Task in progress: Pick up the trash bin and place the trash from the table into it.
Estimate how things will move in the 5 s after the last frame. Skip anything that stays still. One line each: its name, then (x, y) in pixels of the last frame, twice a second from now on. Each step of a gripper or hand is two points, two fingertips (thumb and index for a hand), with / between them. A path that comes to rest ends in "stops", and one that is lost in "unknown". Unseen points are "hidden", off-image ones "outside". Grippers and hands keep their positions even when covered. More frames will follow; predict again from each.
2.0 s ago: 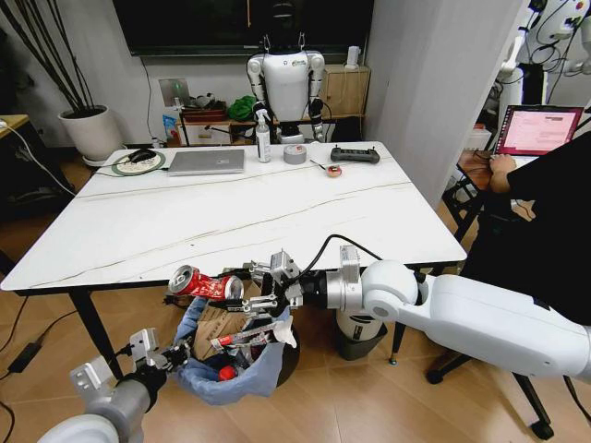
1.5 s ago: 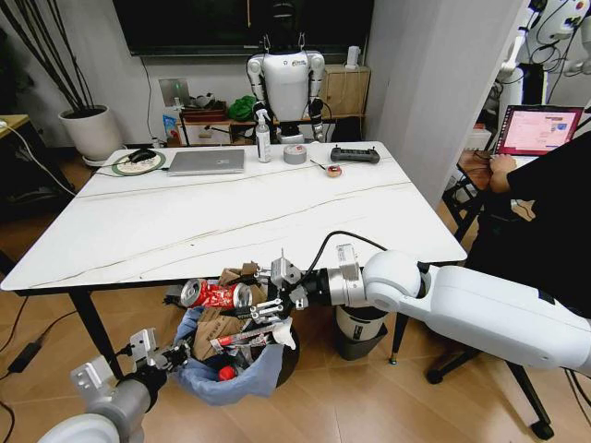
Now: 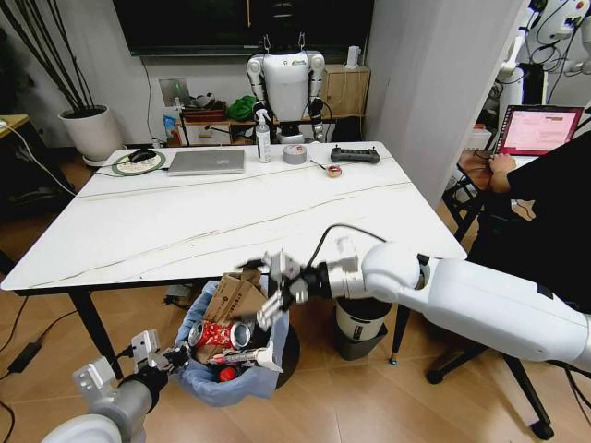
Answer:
trash bin with blue liner: (235, 344) (234, 349) (232, 352) (231, 355) (227, 357) (211, 352) (202, 349) (204, 352) (207, 355) stops
crushed red soda can: (219, 335) (217, 342) (216, 346) (215, 349) (212, 353) (198, 350) (189, 350) (192, 353) (195, 355) stops
robot's left gripper: (194, 336)/(194, 336) (191, 343)/(191, 342) (189, 343)/(190, 343) (189, 346)/(189, 346) (185, 349)/(185, 348) (166, 341)/(167, 341) (158, 339)/(158, 339) (168, 358)/(168, 358) (168, 357)/(168, 357) stops
robot's right gripper: (236, 278)/(231, 323) (316, 171)/(293, 190) (433, 185)/(404, 196) (505, 262)/(471, 270) (514, 282)/(478, 290) stops

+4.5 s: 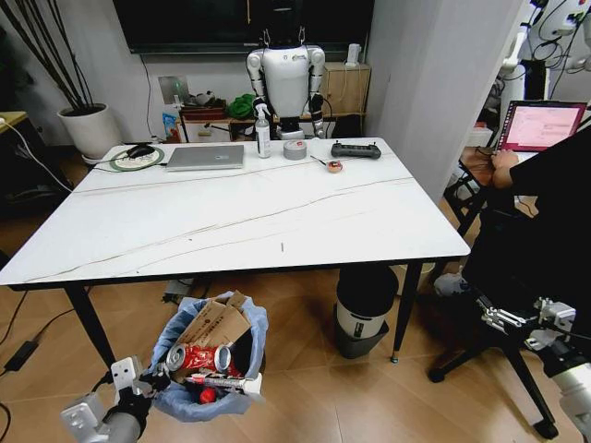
trash bin with blue liner: (209, 358) (208, 358) (207, 359) (206, 361) (206, 363) (206, 366) (206, 372) (204, 376) stops
crushed red soda can: (199, 358) (198, 359) (198, 360) (197, 361) (196, 363) (197, 365) (197, 369) stops
person's hand: (518, 157)/(510, 150) (521, 152)/(512, 145) (524, 147)/(515, 140) (527, 142)/(518, 136) (531, 137)/(521, 131) (534, 132)/(524, 126) (537, 127)/(528, 121) (540, 121)/(531, 115) (544, 116)/(535, 109) (547, 110)/(538, 104) (551, 104)/(541, 98)
robot's left gripper: (168, 354)/(168, 353) (168, 354)/(168, 353) (167, 355)/(167, 355) (166, 356)/(167, 356) (166, 359)/(166, 359) (166, 362)/(166, 362) (168, 368)/(168, 368) stops

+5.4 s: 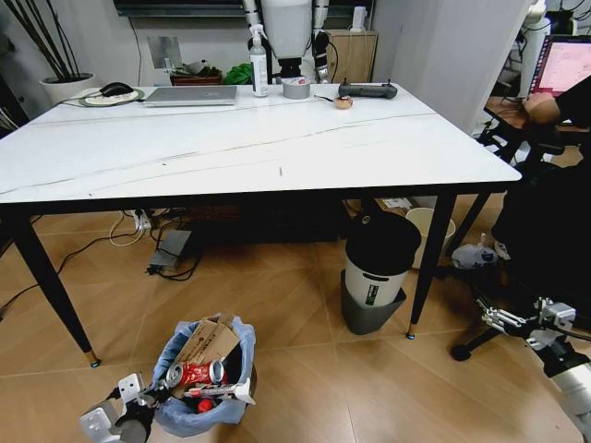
person's hand: (554, 99)/(544, 93) (559, 93)/(549, 88) (571, 87)/(561, 81) (584, 81)/(573, 77) outside outside outside outside outside outside outside

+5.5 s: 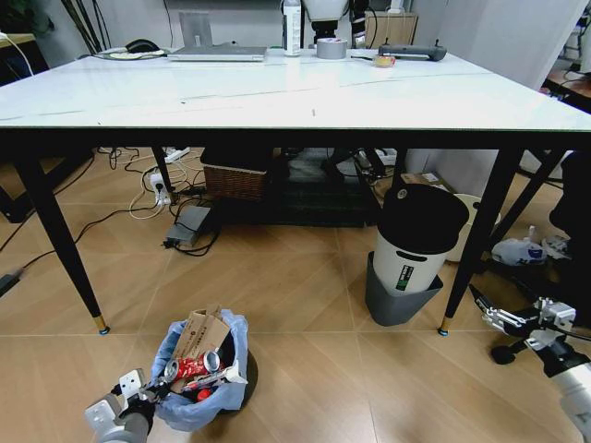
crushed red soda can: (192, 366) (197, 367) (199, 368) (202, 366) (205, 364) (211, 361) (210, 369) stops
robot's left gripper: (167, 375)/(167, 375) (170, 373)/(170, 373) (171, 371)/(171, 371) (171, 368)/(171, 368) (165, 372)/(178, 364) (156, 374)/(183, 359) (150, 369)/(183, 353) (140, 332)/(178, 325) (149, 305)/(190, 307) (151, 300)/(192, 303) (151, 300)/(192, 303)

